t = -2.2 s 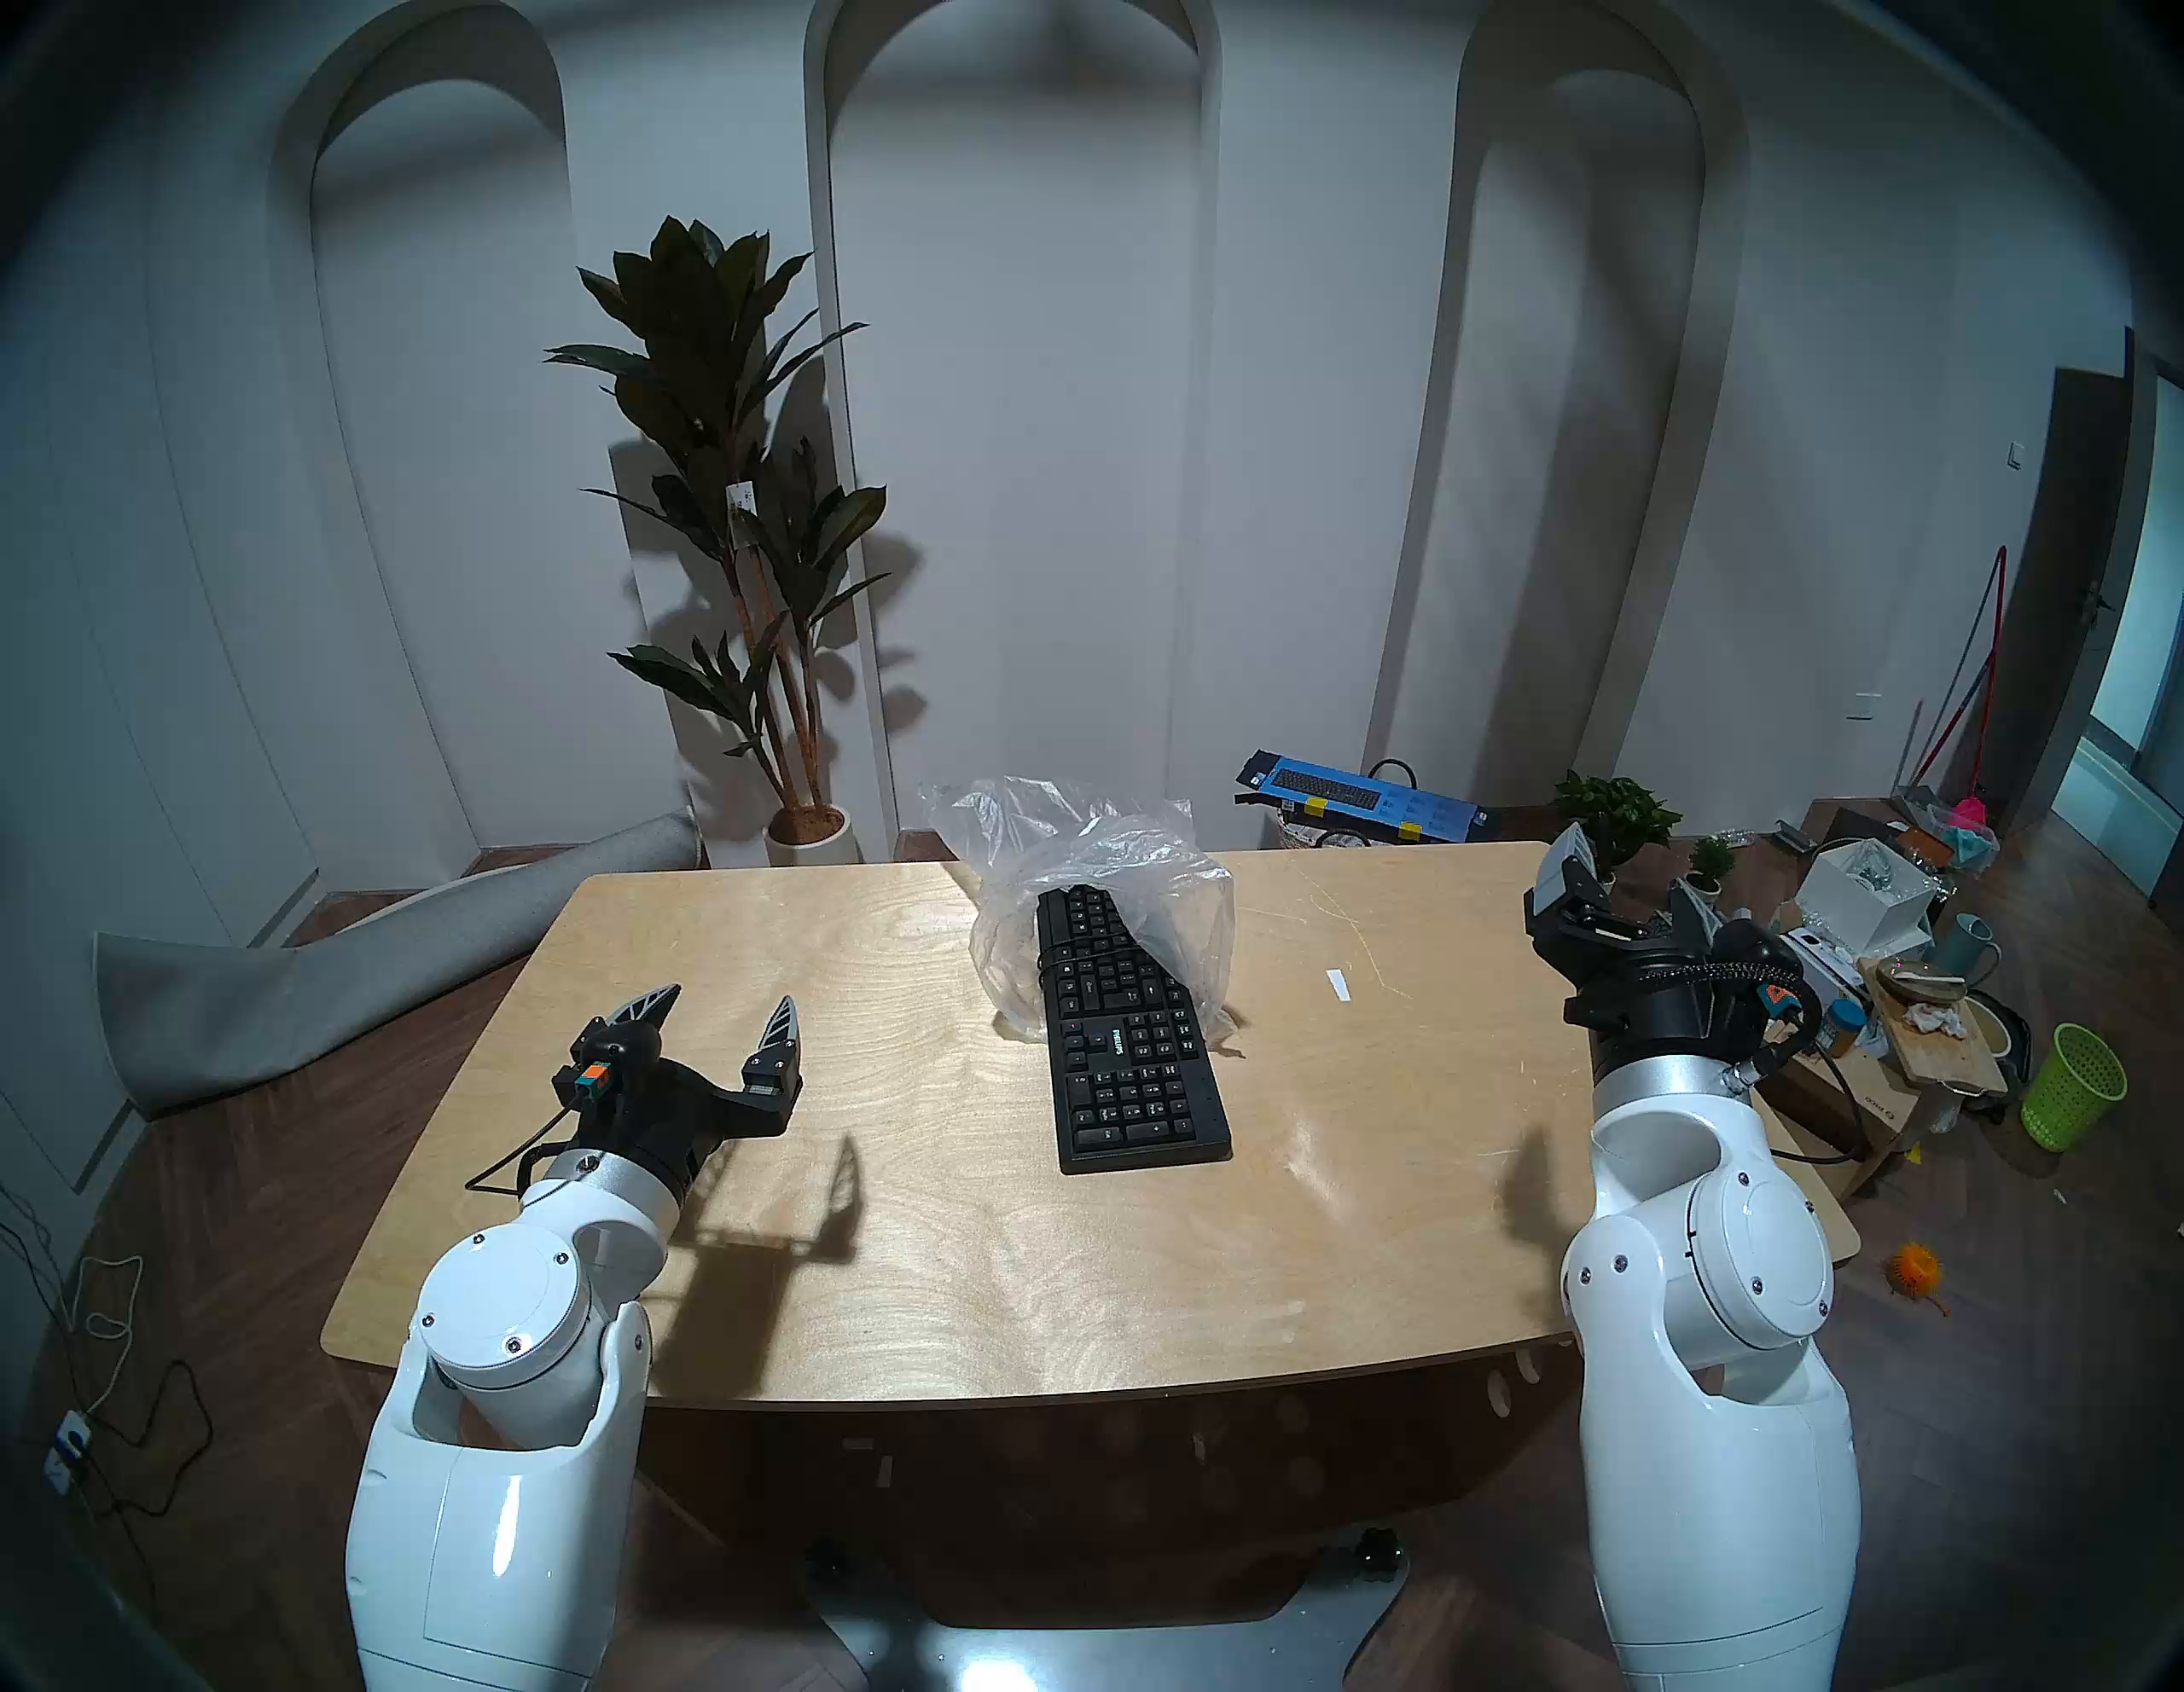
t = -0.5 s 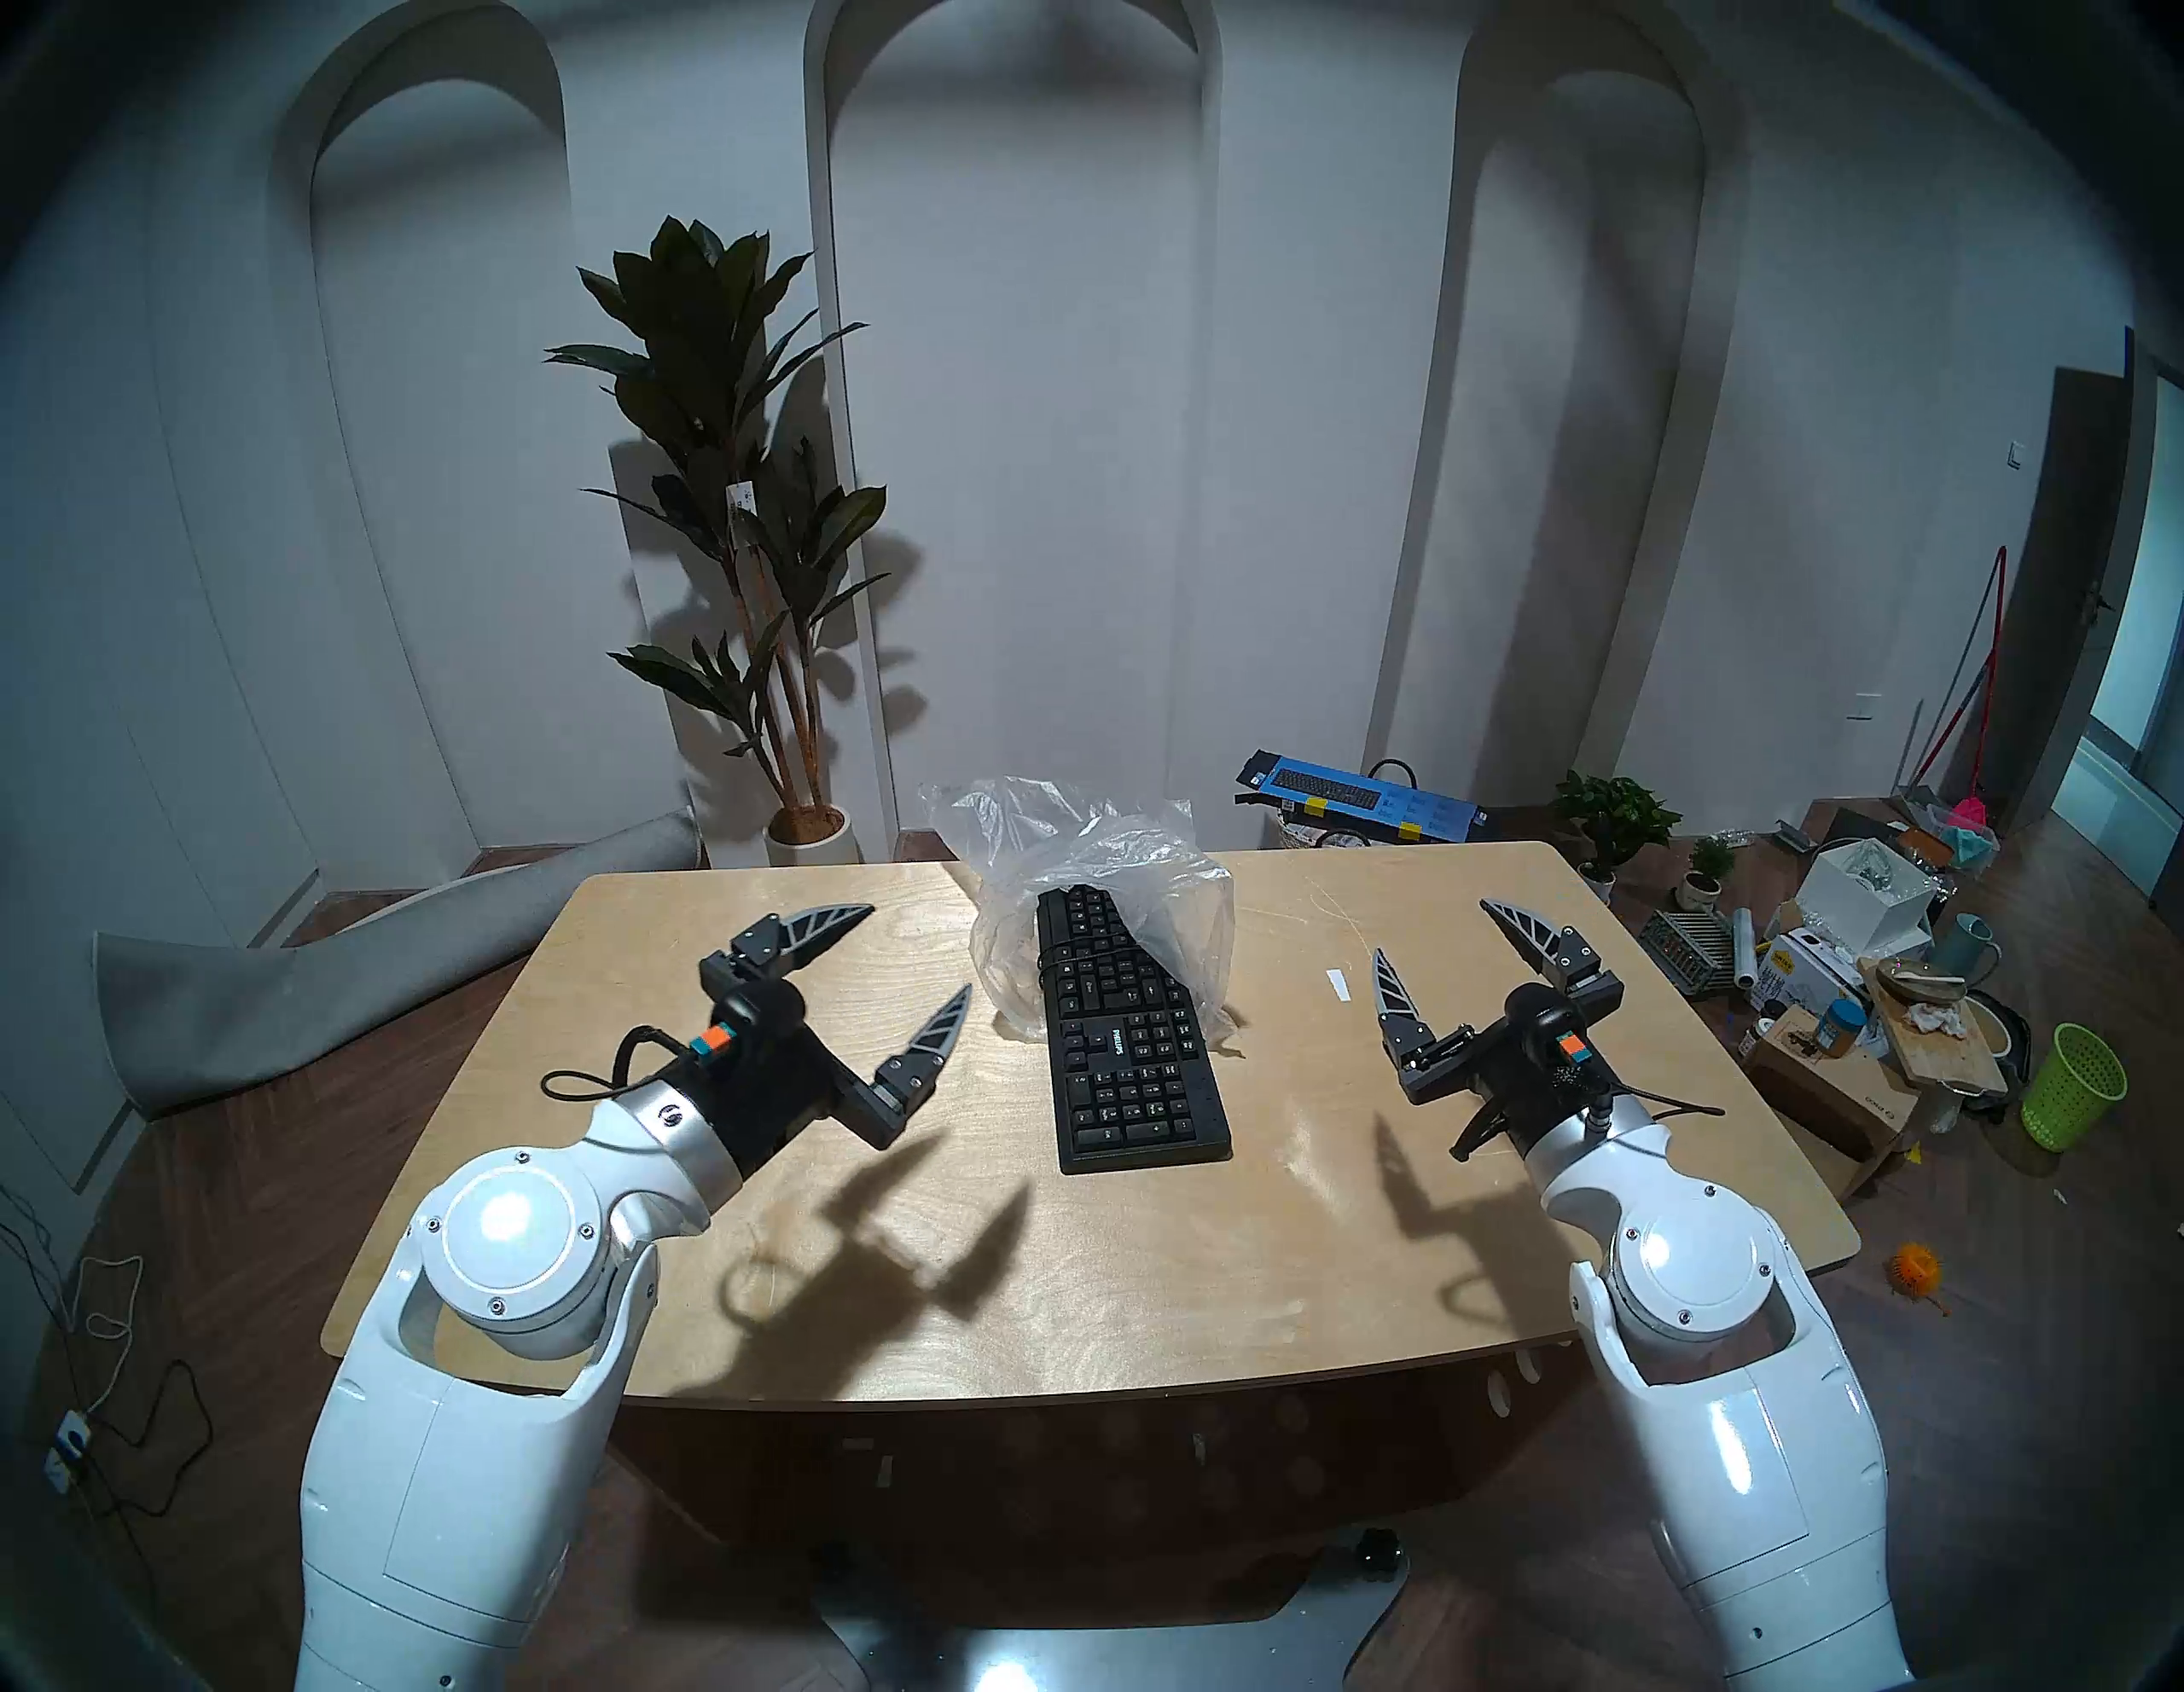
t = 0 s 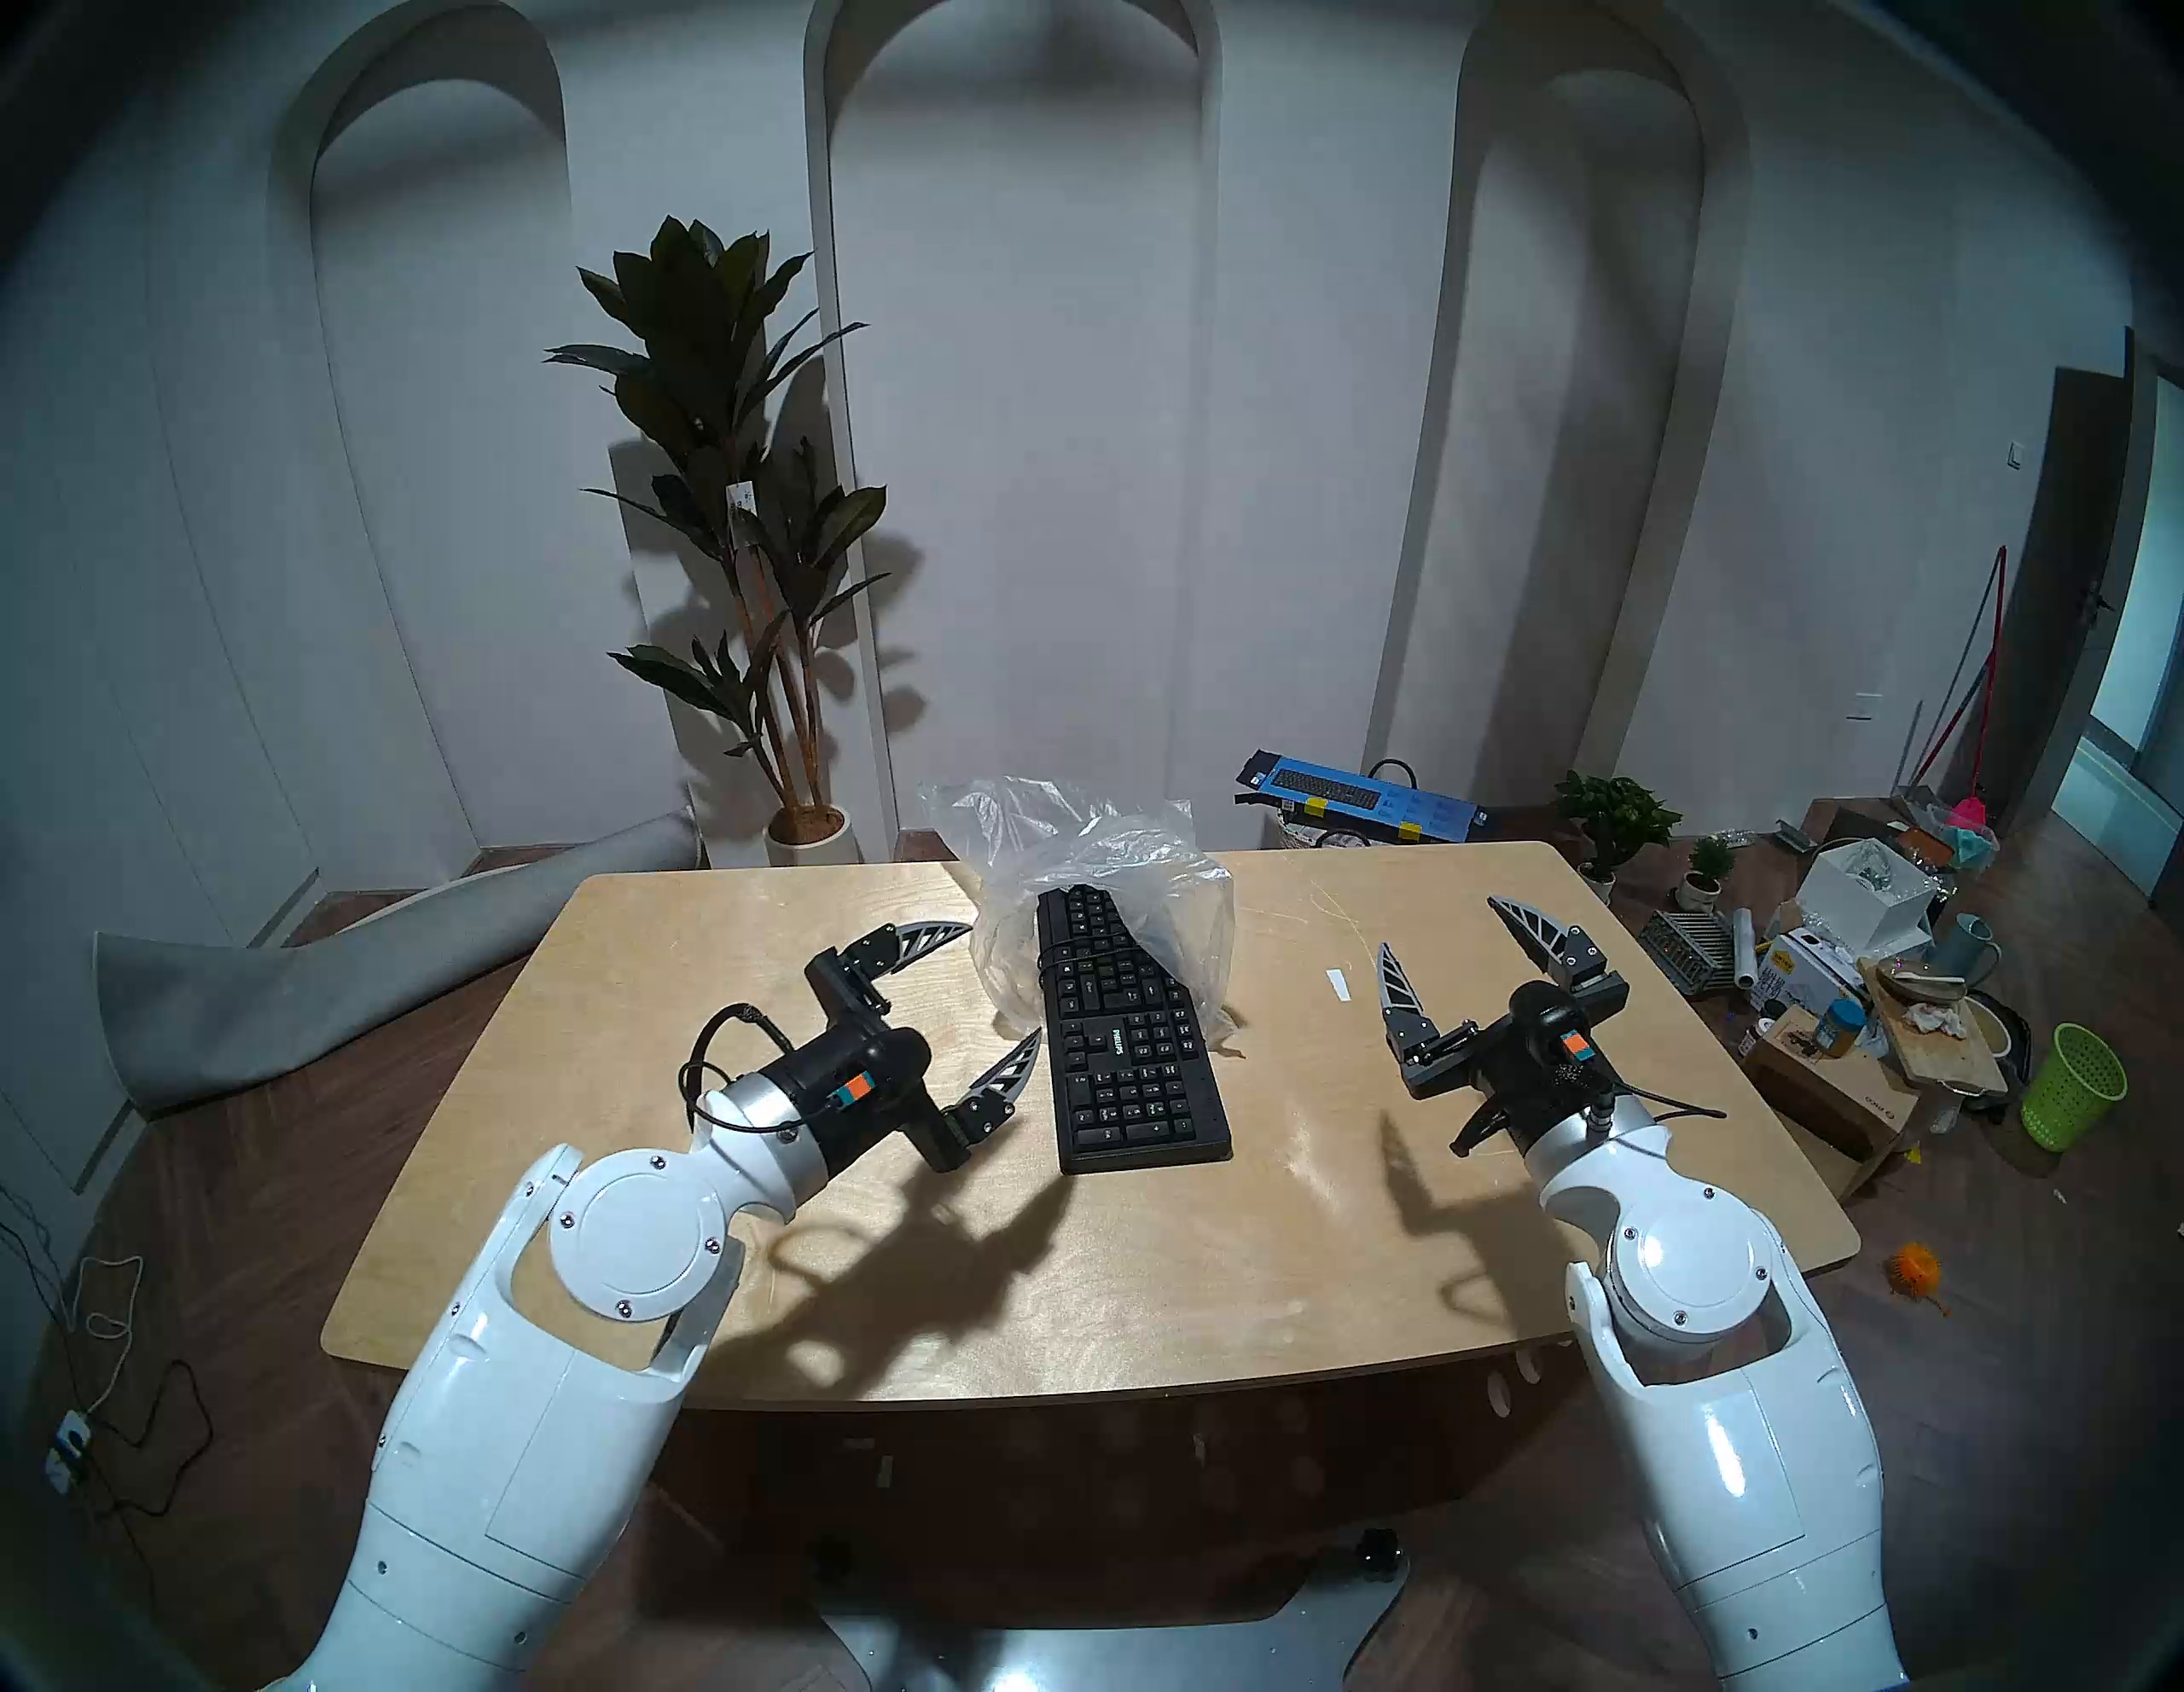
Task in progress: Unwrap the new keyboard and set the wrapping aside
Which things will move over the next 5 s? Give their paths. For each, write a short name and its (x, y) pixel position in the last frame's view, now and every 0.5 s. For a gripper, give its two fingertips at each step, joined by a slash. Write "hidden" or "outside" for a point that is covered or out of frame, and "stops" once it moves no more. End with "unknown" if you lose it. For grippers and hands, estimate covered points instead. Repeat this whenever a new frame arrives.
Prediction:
robot's left gripper: (970, 934)/(1035, 1033) (1078, 822)/(1143, 930) (1102, 870)/(1145, 971) (1085, 848)/(1124, 941) (1098, 816)/(1136, 906) (1124, 832)/(1148, 921) (1117, 835)/(1133, 923) (1090, 749)/(1111, 837) (1063, 828)/(1072, 913) (1059, 833)/(1060, 836) (1064, 808)/(1066, 809)

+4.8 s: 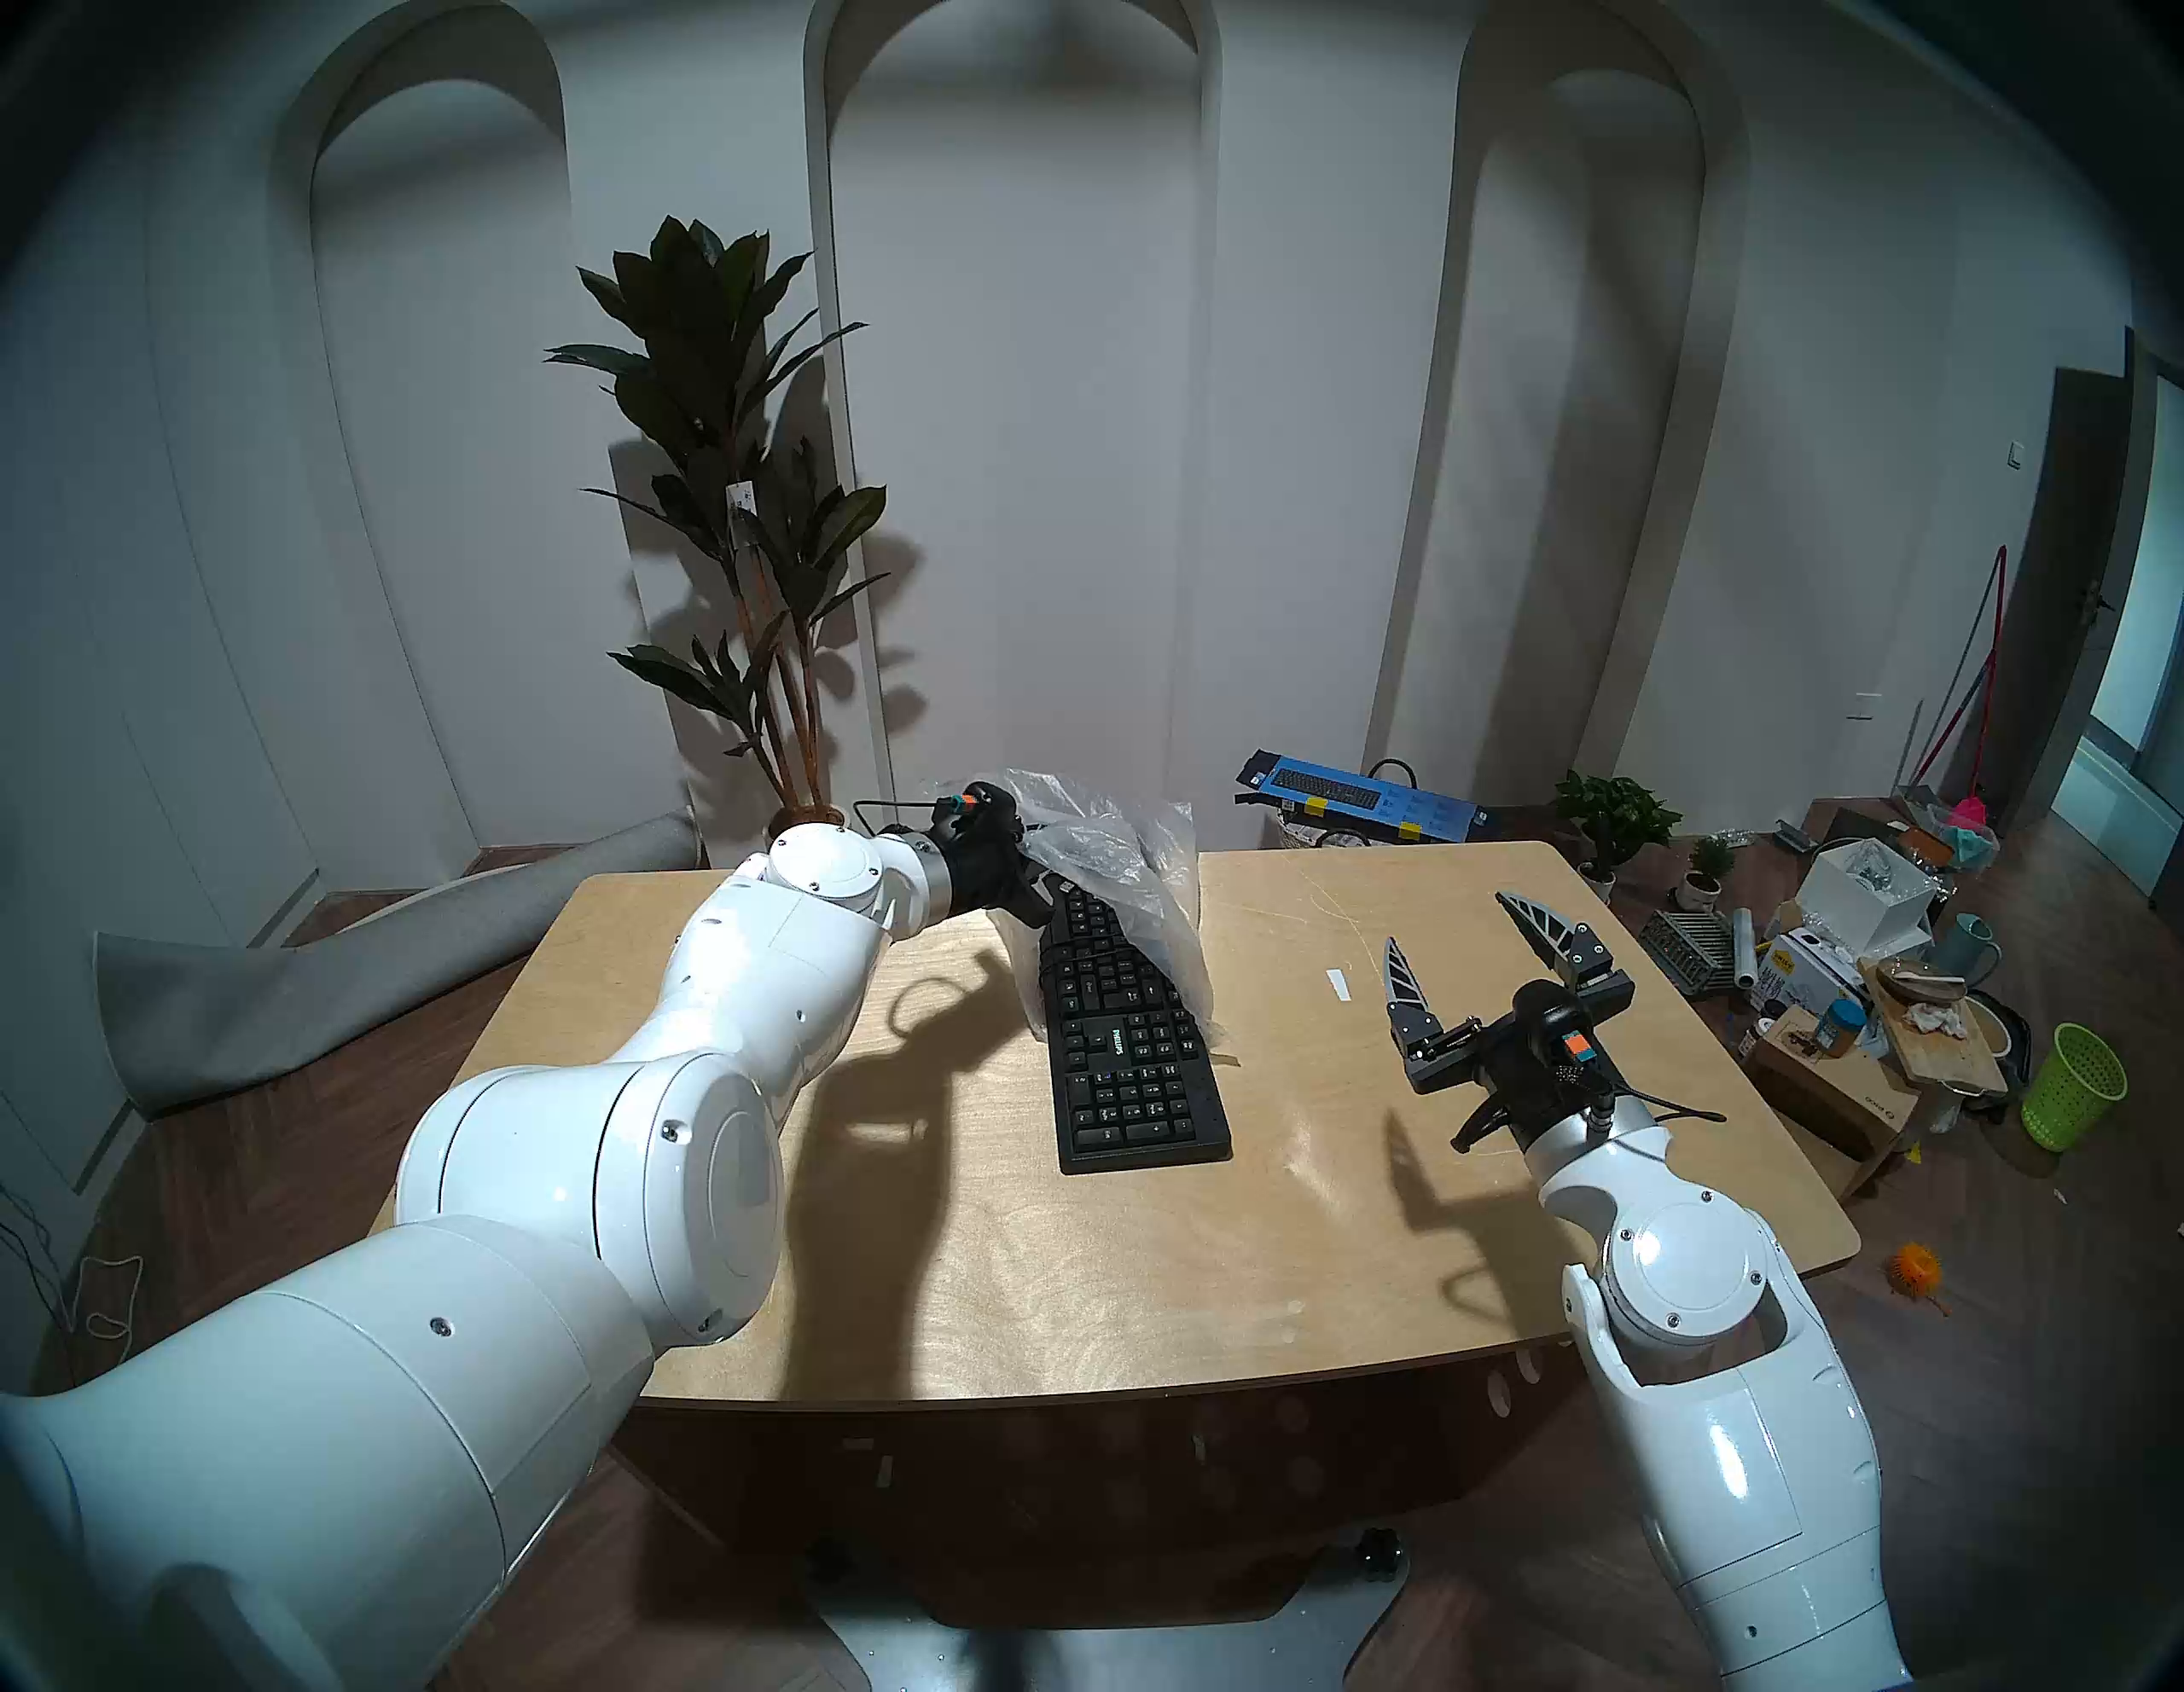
black keyboard: (1119, 1020) (1049, 974) (1022, 940) (1024, 914) (945, 791) (976, 740) (980, 738) (976, 741) (942, 762) (908, 782) (874, 805)
clear plastic bag: (1099, 894) (1074, 864) (1053, 835) (1034, 805) (918, 675) (911, 614) (913, 608) (911, 607) (890, 621) (869, 636) (846, 648)
robot's left gripper: (1073, 834)/(1074, 836) (1023, 745)/(1025, 745) (1025, 701)/(1027, 700) (1008, 645)/(1010, 644) (929, 495)/(930, 494) (895, 421)/(896, 419) (897, 409)/(899, 407) (909, 403)/(911, 400) (900, 418)/(901, 416) (870, 440)/(872, 437) (827, 452)/(829, 449)
robot's right gripper: (1493, 896)/(1390, 939) (1493, 896)/(1390, 939) (1493, 896)/(1390, 939) (1493, 896)/(1390, 939) (1493, 898)/(1390, 941) (1508, 848)/(1405, 899) (1438, 758)/(1345, 840) (1366, 724)/(1283, 821) (1243, 751)/(1167, 847) (1146, 734)/(1068, 822) (1077, 690)/(997, 781)

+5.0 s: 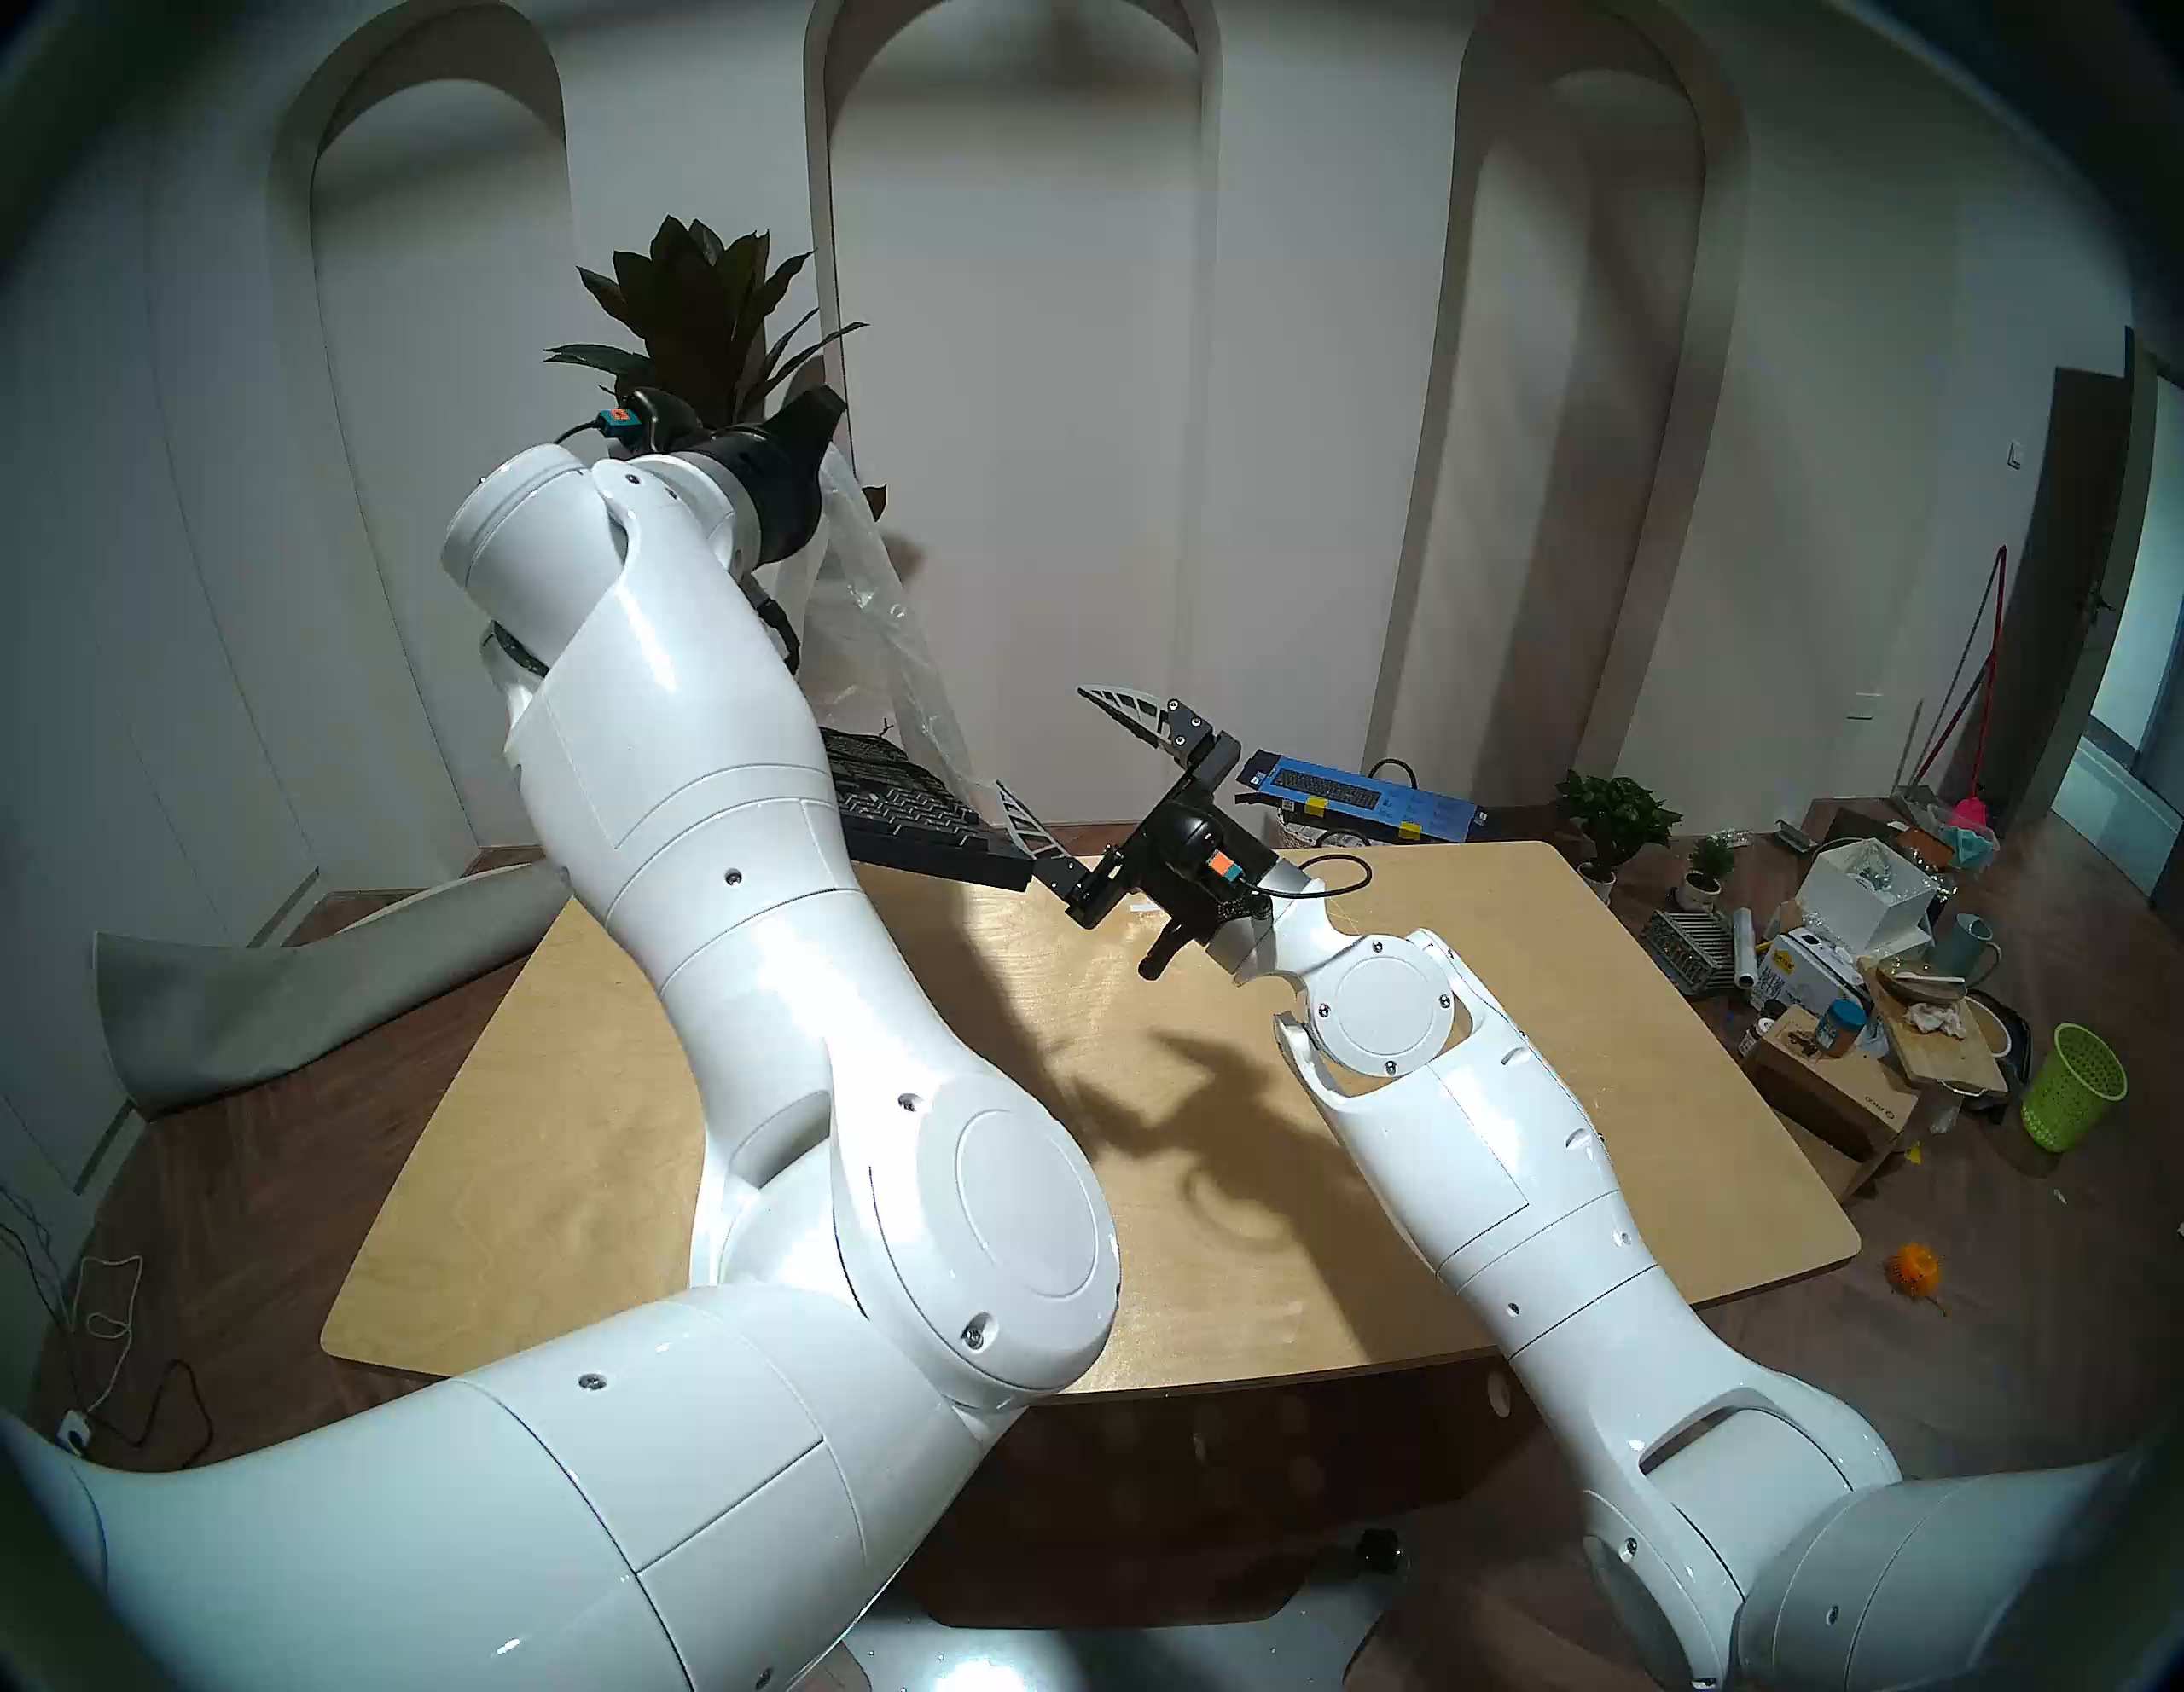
black keyboard: (874, 805) (949, 805) (979, 795) (994, 795) (986, 796) (962, 798) (981, 790) (999, 783) (1000, 771) (998, 782) (1040, 784)
clear plastic bag: (846, 648) (894, 652) (932, 645) (939, 647) (934, 648) (921, 648) (928, 644) (935, 640) (935, 631) (931, 639) (947, 682)
robot's left gripper: (827, 452)/(829, 449) (876, 460)/(878, 457) (912, 461)/(914, 459) (912, 455)/(914, 452) (913, 452)/(915, 449) (915, 450)/(917, 448) (918, 449)/(920, 446) (918, 448)/(920, 445) (920, 431)/(922, 428) (923, 417)/(925, 414) (931, 518)/(933, 516)
robot's right gripper: (1077, 690)/(997, 781) (1259, 651)/(1171, 739) (1318, 650)/(1223, 746) (1313, 710)/(1216, 831) (1238, 825)/(1156, 952) (1128, 826)/(1051, 939) (1081, 774)/(1004, 875) (1060, 715)/(981, 813) (1005, 744)/(980, 776) (962, 752)/(936, 792) (1076, 760)/(1049, 802)

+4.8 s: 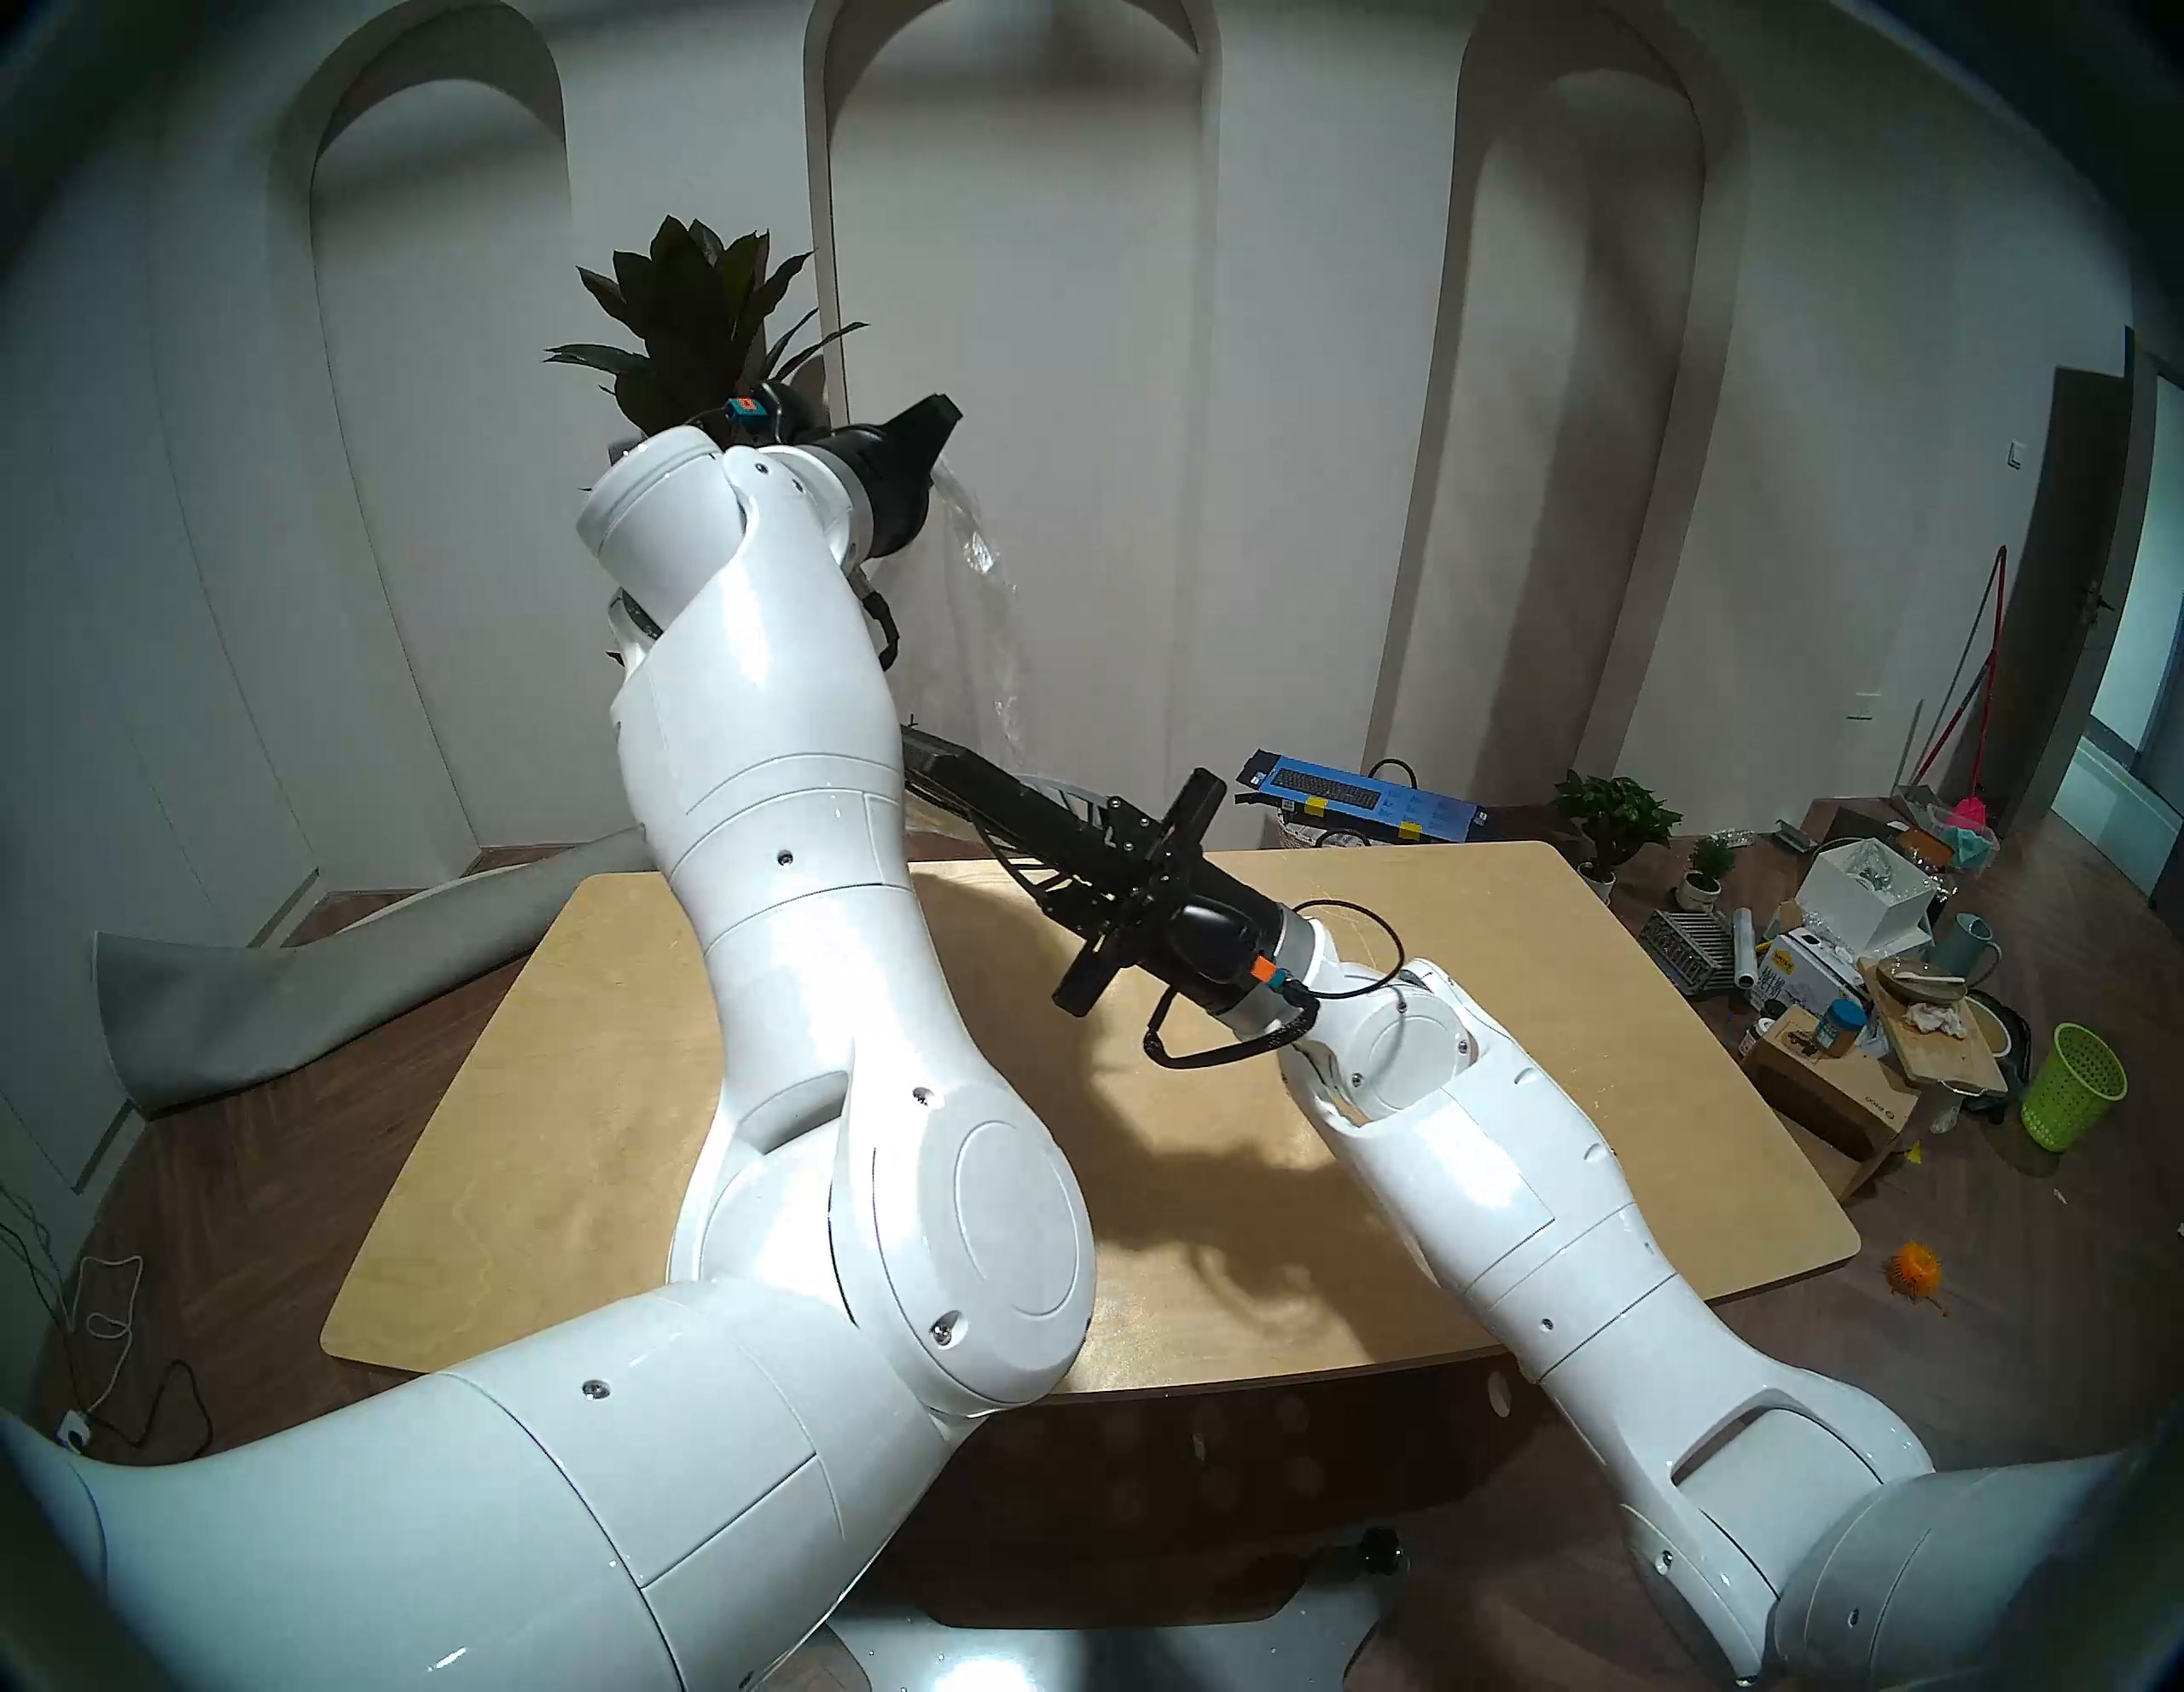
black keyboard: (1010, 808) (1085, 747) (1099, 740) (1109, 674) (1137, 630) (1176, 619) (1269, 666) (1398, 741) (1528, 816) (1598, 889) (1611, 954)
clear plastic bag: (935, 662) (966, 713) (959, 675) (969, 658) (915, 604) (844, 561) (769, 536) (679, 507) (589, 479) (581, 453) (601, 482)
robot's left gripper: (933, 464)/(935, 461) (917, 568)/(919, 566) (878, 517)/(881, 516) (897, 517)/(899, 516) (838, 444)/(841, 443) (752, 375)/(755, 374) (657, 365)/(660, 364) (442, 273)/(444, 271) (401, 271)/(403, 268) (431, 259)/(433, 256) (444, 293)/(445, 290)
robot's right gripper: (1005, 774)/(980, 816) (1166, 757)/(1137, 799) (1222, 766)/(1191, 811) (1258, 706)/(1221, 755) (1322, 652)/(1281, 701) (1348, 644)/(1305, 693) (1484, 624)/(1439, 667) (1626, 696)/(1587, 727) (1657, 810)/(1624, 838) (1658, 877)/(1630, 905) (1655, 958)/(1632, 990)

